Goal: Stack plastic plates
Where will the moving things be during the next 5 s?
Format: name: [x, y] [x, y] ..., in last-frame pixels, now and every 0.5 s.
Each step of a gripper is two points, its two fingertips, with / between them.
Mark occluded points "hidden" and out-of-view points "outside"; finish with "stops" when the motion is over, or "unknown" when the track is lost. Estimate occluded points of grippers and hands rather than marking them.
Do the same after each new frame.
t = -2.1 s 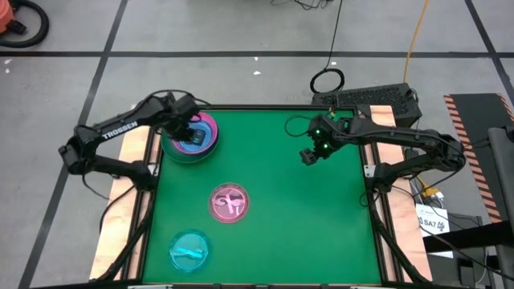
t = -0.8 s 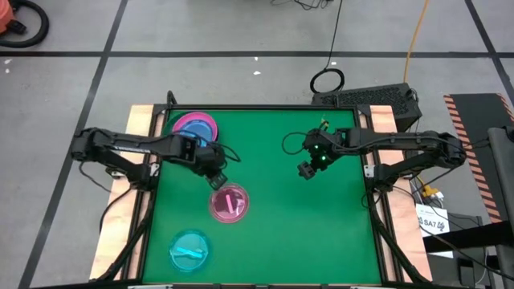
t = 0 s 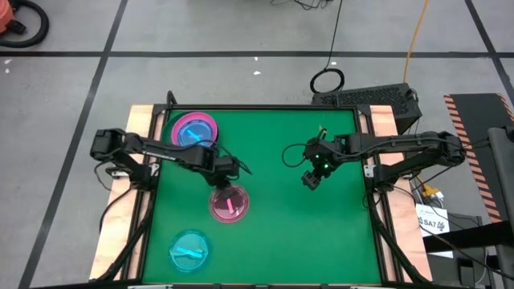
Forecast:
translucent pink plate: [229, 203] [229, 203] [230, 203] [227, 205] [227, 205] [228, 205] [230, 203] [243, 199] [243, 166] [233, 136] [212, 116]
robot's left gripper: [222, 182]/[226, 188] [221, 186]/[225, 192] [222, 189]/[226, 195] [219, 190]/[224, 196] [220, 191]/[225, 196] [214, 184]/[219, 189] [219, 189]/[222, 191] [230, 186]/[231, 186] [231, 153]/[231, 153] [220, 123]/[221, 123] [196, 105]/[196, 105]
robot's right gripper: [303, 184]/[309, 177] [304, 184]/[310, 177] [303, 183]/[309, 176] [302, 181]/[308, 174] [301, 181]/[307, 174] [301, 181]/[307, 174] [301, 181]/[307, 174] [301, 181]/[307, 174] [303, 180]/[309, 172] [310, 170]/[315, 162] [311, 159]/[316, 149]

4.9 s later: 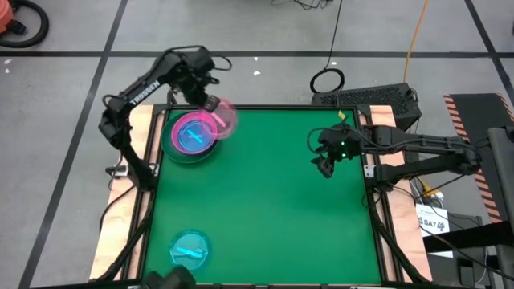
translucent pink plate: [217, 119] [194, 104] [192, 132] [192, 134] [194, 136] [197, 136] stops
robot's left gripper: [203, 107]/[203, 108] [179, 96]/[179, 96] [177, 118]/[177, 118] [177, 120]/[181, 122] [182, 117]/[188, 120] [183, 119]/[193, 124] [192, 119]/[201, 125] [195, 120]/[202, 124] [195, 130]/[200, 134] [202, 136]/[208, 139] [214, 130]/[220, 134]
robot's right gripper: [311, 161]/[315, 152] [315, 151]/[319, 140] [316, 143]/[321, 133] [309, 141]/[315, 134] [302, 138]/[308, 133] [299, 143]/[305, 138] [299, 150]/[305, 145] [301, 156]/[307, 149] stops

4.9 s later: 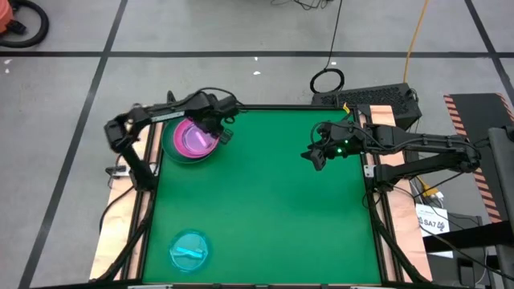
translucent blue plate: [190, 250] [190, 250] [190, 250] [190, 250] [190, 250] [190, 250] [190, 250] [204, 253] [232, 236] [260, 197] [268, 150]
robot's left gripper: [209, 129]/[214, 133] [221, 162]/[223, 168] [216, 192]/[216, 200] [210, 216]/[207, 225] [197, 226]/[192, 238] [199, 224]/[197, 234] [200, 228]/[198, 234] [204, 233]/[204, 233] [224, 216]/[224, 216] [244, 183]/[244, 183] [250, 142]/[250, 142]
robot's right gripper: [301, 154]/[307, 148] [301, 152]/[307, 147] [301, 153]/[307, 147] [304, 165]/[309, 158] [306, 179]/[309, 170] [308, 187]/[311, 177] [308, 187]/[311, 178] [308, 187]/[311, 177] [311, 187]/[314, 178] [316, 166]/[321, 158] [316, 152]/[324, 144]

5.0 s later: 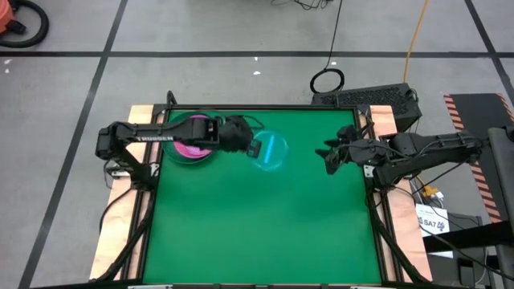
translucent blue plate: [268, 150] [257, 118] [237, 105] [209, 118] [195, 128] [196, 136] stops
robot's left gripper: [250, 142]/[250, 142] [245, 110]/[245, 110] [219, 99]/[219, 99] [193, 115]/[193, 115] [181, 121]/[181, 121] [179, 127]/[179, 127] [176, 124]/[184, 125] [170, 122]/[180, 123] [179, 125]/[186, 128] [192, 128]/[196, 129] [200, 134]/[203, 136]
robot's right gripper: [316, 152]/[324, 144] [309, 131]/[317, 125] [299, 123]/[306, 117] [303, 126]/[306, 119] [303, 127]/[306, 119] [304, 123]/[308, 116] [304, 122]/[308, 116] stops

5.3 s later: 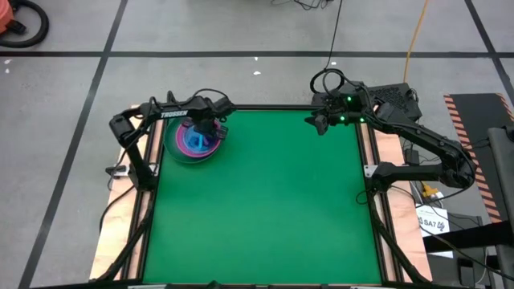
robot's left gripper: [205, 132]/[208, 134] [217, 118]/[221, 119] [260, 91]/[260, 92] [265, 60]/[266, 61] [268, 126]/[268, 126] [271, 143]/[271, 143] [232, 145]/[232, 145] [217, 152]/[217, 152] [213, 154]/[213, 154] [208, 157]/[208, 157] [208, 159]/[208, 159]
robot's right gripper: [305, 119]/[311, 113] [305, 119]/[311, 113] [308, 114]/[311, 108] [326, 109]/[326, 109] [345, 120]/[345, 120] [355, 135]/[355, 135] [334, 140]/[334, 140] [321, 148]/[321, 148] [318, 153]/[318, 153] [317, 155]/[317, 155] [316, 167]/[316, 167]

